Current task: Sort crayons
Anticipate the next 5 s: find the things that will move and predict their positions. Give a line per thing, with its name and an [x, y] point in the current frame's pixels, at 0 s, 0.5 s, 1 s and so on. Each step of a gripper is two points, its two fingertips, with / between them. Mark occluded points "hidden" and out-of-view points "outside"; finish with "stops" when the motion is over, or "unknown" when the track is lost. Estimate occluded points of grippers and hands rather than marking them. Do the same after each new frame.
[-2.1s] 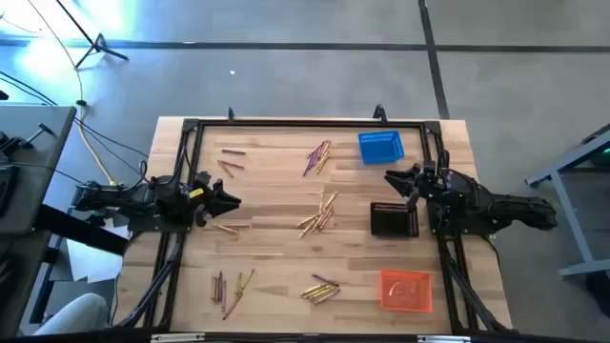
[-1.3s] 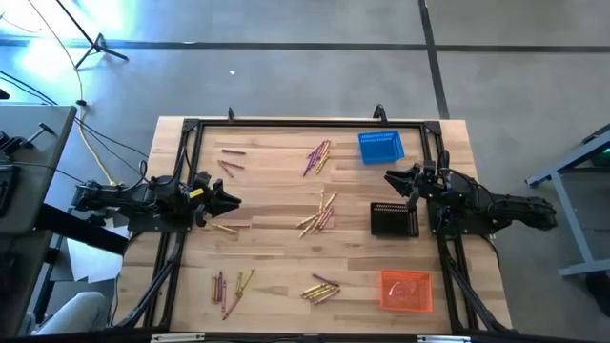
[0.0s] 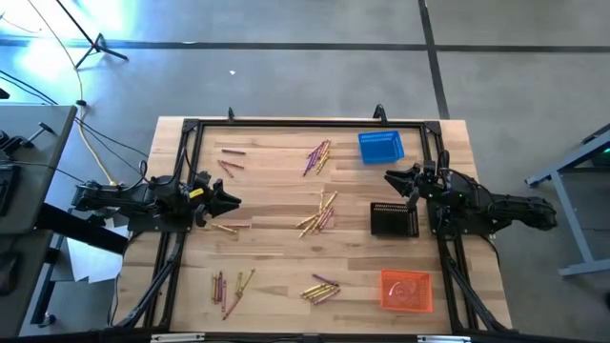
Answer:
robot's right gripper: [385, 177]/[386, 173] [385, 177]/[386, 173] [385, 177]/[386, 173] [385, 177]/[386, 173] [387, 171]/[389, 166] [388, 167]/[390, 163] [382, 178]/[384, 174] [359, 186]/[362, 179] [348, 193]/[345, 186] [339, 192]/[337, 185] [337, 202]/[333, 196]

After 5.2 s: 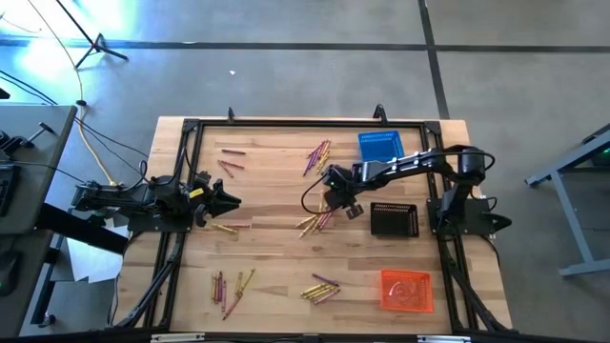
yellow crayon: hidden hidden [327, 201] [323, 199] hidden hidden hidden [381, 150] stops
yellow crayon: [321, 202] [321, 202] [318, 199] [302, 185] [296, 180] stops
yellow crayon: [307, 221] [307, 221] [305, 221] [294, 224] [283, 227] [277, 229] stops
robot's right gripper: [334, 201]/[330, 195] [332, 202]/[330, 195] [332, 201]/[331, 195] [332, 199]/[332, 198] [343, 171]/[343, 170] [383, 146]/[384, 145] [380, 149]/[384, 145] [349, 191]/[350, 186] [328, 219]/[326, 213] stops

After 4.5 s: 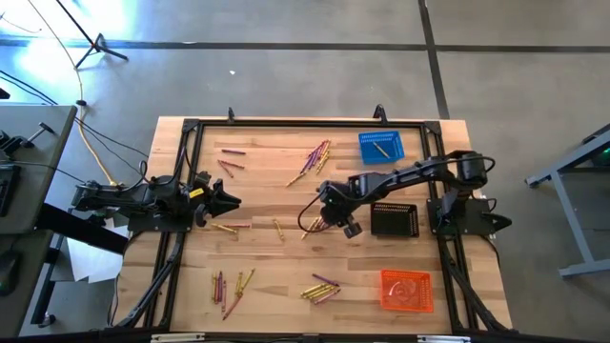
pink crayon: [326, 220] [326, 220] [326, 220] [326, 220] [328, 220] [340, 219] [373, 219] [389, 218] stops
robot's right gripper: [331, 224]/[328, 218] [330, 221]/[327, 216] [330, 222]/[327, 217] [331, 223]/[328, 218] [334, 223]/[334, 222] [346, 218]/[346, 217] [379, 218]/[379, 218] [392, 219]/[393, 217] [361, 217]/[361, 212] [333, 216]/[332, 211] [319, 209]/[318, 204]

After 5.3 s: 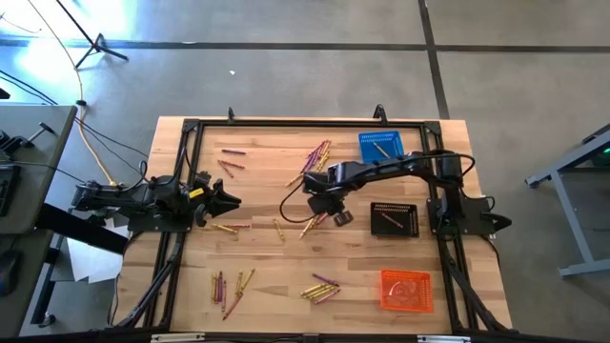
yellow crayon: [308, 228] [308, 228] [308, 228] [308, 228] [307, 226] [301, 212] [282, 190] stops
yellow crayon: [316, 219] [316, 219] [316, 219] [316, 219] [316, 219] [315, 218] [326, 203] [364, 160] [379, 148] [377, 155] [377, 158]
robot's right gripper: [327, 211]/[325, 206] [323, 211]/[321, 206] [321, 213]/[319, 209] [321, 216]/[319, 212] [321, 218]/[319, 214] [323, 216]/[323, 215] [335, 203]/[335, 202] [367, 155]/[367, 154] [386, 134]/[386, 133] [379, 142]/[380, 140] [324, 186]/[324, 183]

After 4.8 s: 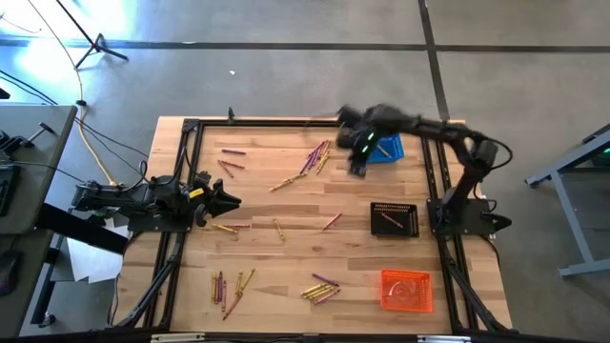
yellow crayon: [295, 178] [295, 178] hidden hidden hidden [295, 178] [295, 178] [295, 178] [290, 172] [327, 155] [370, 141]
yellow crayon: [280, 186] [280, 186] [280, 186] [280, 186] [280, 186] [280, 186] [280, 186] [280, 186] [283, 194] [284, 198] [284, 199]
robot's right gripper: [350, 169]/[351, 166] [293, 196]/[293, 193] [284, 202]/[285, 199] [289, 189]/[289, 181] [302, 172]/[302, 164] [298, 179]/[298, 171] [298, 180]/[297, 173] [297, 178]/[297, 178] [288, 176]/[288, 175] [338, 153]/[338, 152] [373, 140]/[374, 139]

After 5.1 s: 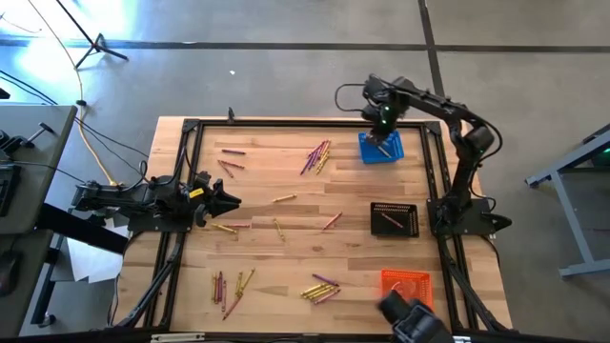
yellow crayon: [284, 198] [283, 196] [283, 196] [283, 196] [283, 196] [283, 196] [283, 196] [283, 196] [283, 196] [289, 191] [305, 182]
robot's right gripper: [378, 143]/[378, 142] [381, 150]/[383, 148] [366, 151]/[367, 148] [298, 173]/[298, 170] [286, 193]/[285, 186] [279, 197]/[278, 189] [280, 201]/[280, 194] [279, 201]/[279, 196] [277, 201]/[277, 200] [283, 192]/[283, 191] [302, 183]/[302, 183]

